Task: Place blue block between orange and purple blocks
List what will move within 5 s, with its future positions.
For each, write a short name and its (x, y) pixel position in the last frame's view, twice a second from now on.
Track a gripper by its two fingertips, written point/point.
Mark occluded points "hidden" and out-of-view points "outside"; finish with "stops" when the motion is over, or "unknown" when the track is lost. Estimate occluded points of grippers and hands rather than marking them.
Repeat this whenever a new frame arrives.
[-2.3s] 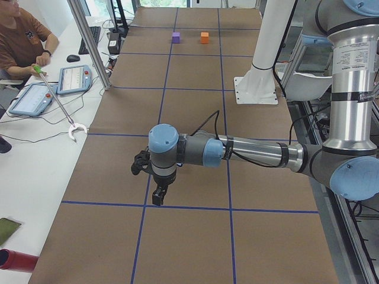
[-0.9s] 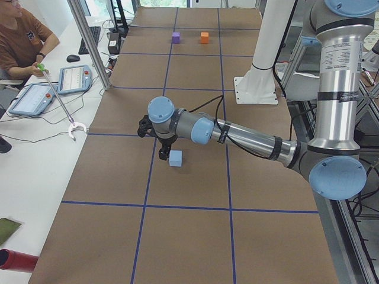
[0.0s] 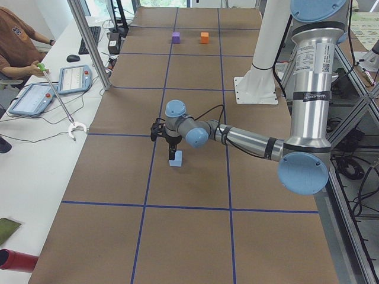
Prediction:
light blue block: (175, 159) (175, 158) (175, 158) (175, 155) (177, 148) (177, 117) (177, 94) (178, 85) stops
robot's left gripper: (171, 160)/(173, 145) (172, 166)/(174, 151) (172, 162)/(174, 148) (175, 163)/(178, 149) (178, 157)/(179, 148) (176, 121)/(176, 113) (180, 91)/(180, 84) (180, 87)/(180, 81) (181, 88)/(181, 78) (174, 91)/(174, 81) (160, 112)/(163, 100)
robot's right gripper: (198, 5)/(197, 1) (198, 5)/(198, 1) (198, 5)/(198, 1) (198, 5)/(198, 1) (196, 4)/(196, 0) (196, 3)/(195, 1) (195, 4)/(194, 1) (192, 4)/(192, 1) (186, 7)/(187, 5) (179, 21)/(182, 17) (186, 41)/(186, 35)

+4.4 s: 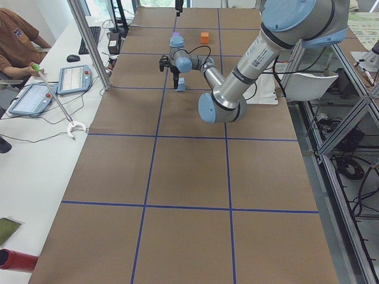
light blue block: (180, 84) (180, 84) (180, 84) (180, 84) (180, 84) (180, 84) (179, 83) (181, 58) (183, 33) (183, 24) (185, 29)
robot's left gripper: (176, 89)/(176, 80) (162, 108)/(164, 97) (150, 135)/(155, 120) (139, 157)/(147, 142) (138, 164)/(146, 148) (138, 165)/(146, 149) (136, 168)/(146, 152) (136, 176)/(146, 159) (141, 182)/(150, 165) stops
robot's right gripper: (179, 18)/(181, 15) (185, 38)/(186, 32) (184, 61)/(184, 54) (179, 80)/(179, 72) (177, 85)/(176, 77) (181, 89)/(180, 81) (181, 88)/(180, 82) (184, 61)/(184, 56) (185, 36)/(185, 31) (185, 29)/(185, 25) (186, 32)/(187, 28)

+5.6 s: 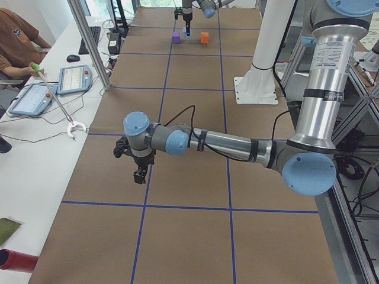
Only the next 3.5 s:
robot's left gripper: (143, 182)/(152, 165) (143, 182)/(151, 165) (143, 182)/(151, 165) (143, 182)/(151, 165) (143, 182)/(151, 165) (140, 187)/(150, 170) (152, 213)/(162, 193) (158, 213)/(168, 193)
robot's right gripper: (189, 37)/(189, 33) (192, 41)/(192, 36) (193, 42)/(193, 37) (190, 35)/(190, 29) (188, 15)/(187, 9) (194, 3)/outside stops

